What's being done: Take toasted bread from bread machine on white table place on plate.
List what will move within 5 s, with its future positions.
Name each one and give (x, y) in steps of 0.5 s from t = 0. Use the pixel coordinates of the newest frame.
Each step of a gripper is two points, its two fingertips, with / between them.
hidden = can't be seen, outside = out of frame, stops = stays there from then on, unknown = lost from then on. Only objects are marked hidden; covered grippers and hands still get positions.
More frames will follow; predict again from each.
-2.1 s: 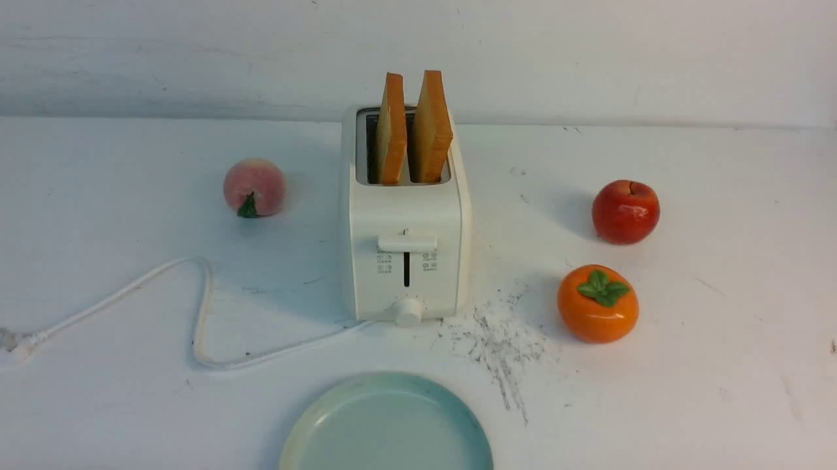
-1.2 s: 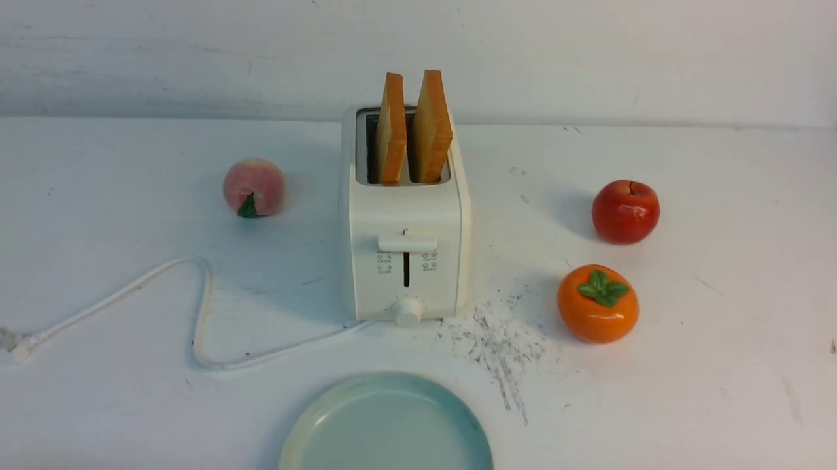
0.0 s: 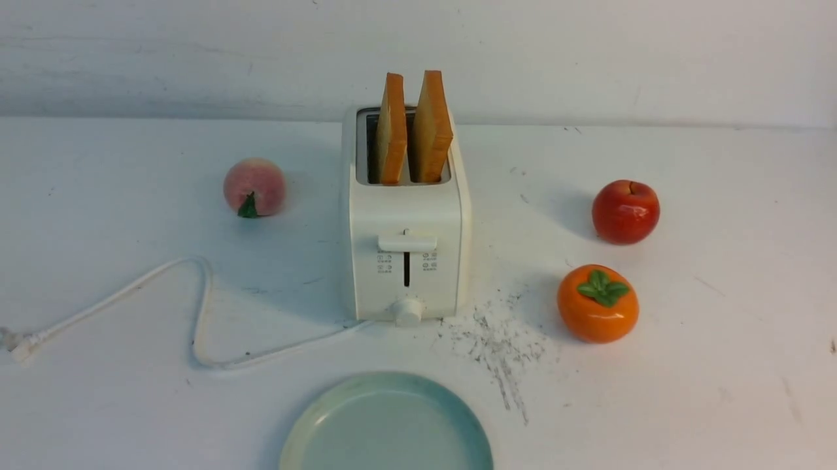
toasted bread slice: (391, 134) (391, 134) (382, 127) (372, 119) (347, 105) (288, 137) (361, 391) (402, 417) (412, 437) (407, 445) (407, 445)
robot's left gripper: outside (239, 265)/(239, 265) (385, 123)/(390, 122) (369, 121)/(417, 129) (335, 20)/(344, 21) (242, 121)/(252, 120) (322, 402)/(329, 400) (366, 429)/(373, 428) (349, 455)/(371, 450) (284, 343)/(327, 342) (299, 306)/(299, 306)
robot's right gripper: outside outside outside outside outside outside outside (835, 418)/outside (834, 416)/outside (781, 321)/(790, 321) (556, 203)/(565, 203)

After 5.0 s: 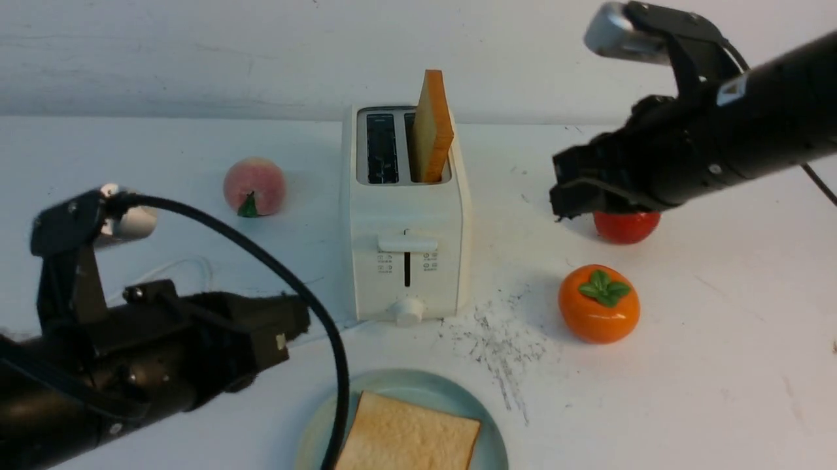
toasted bread slice: (432, 132) (432, 132) (432, 132) (433, 131) (441, 142) (456, 172) (409, 410) (396, 430) (408, 445) stops
robot's left gripper: (299, 306)/(299, 306) (261, 468)/(261, 468) (73, 338)/(73, 338) (58, 375)/(58, 375) (47, 378)/(47, 378) (47, 398)/(47, 398) (45, 413)/(45, 413) (39, 421)/(39, 421) (39, 425)/(39, 425) (39, 404)/(39, 404) (39, 347)/(39, 347)
robot's right gripper: (556, 203)/(565, 203) (531, 169)/(542, 168) (485, 111)/(508, 112) (415, 123)/(456, 129) (471, 51)/(483, 50) (495, 150)/(504, 147) (434, 384)/(440, 380) (430, 406)/(446, 400) (490, 343)/(526, 323) (826, 31)/(826, 31) outside

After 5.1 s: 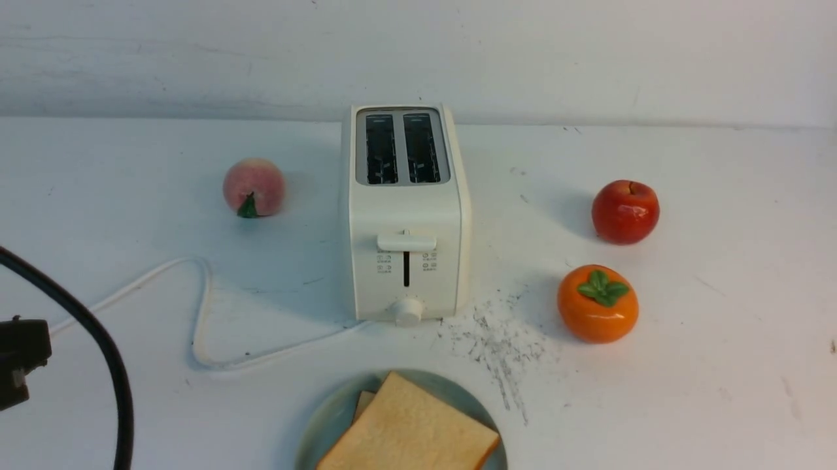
robot's left gripper: (41, 344)/(41, 344) (44, 345)/(44, 345) (53, 362)/(55, 362) (20, 351)/(23, 351) outside stops

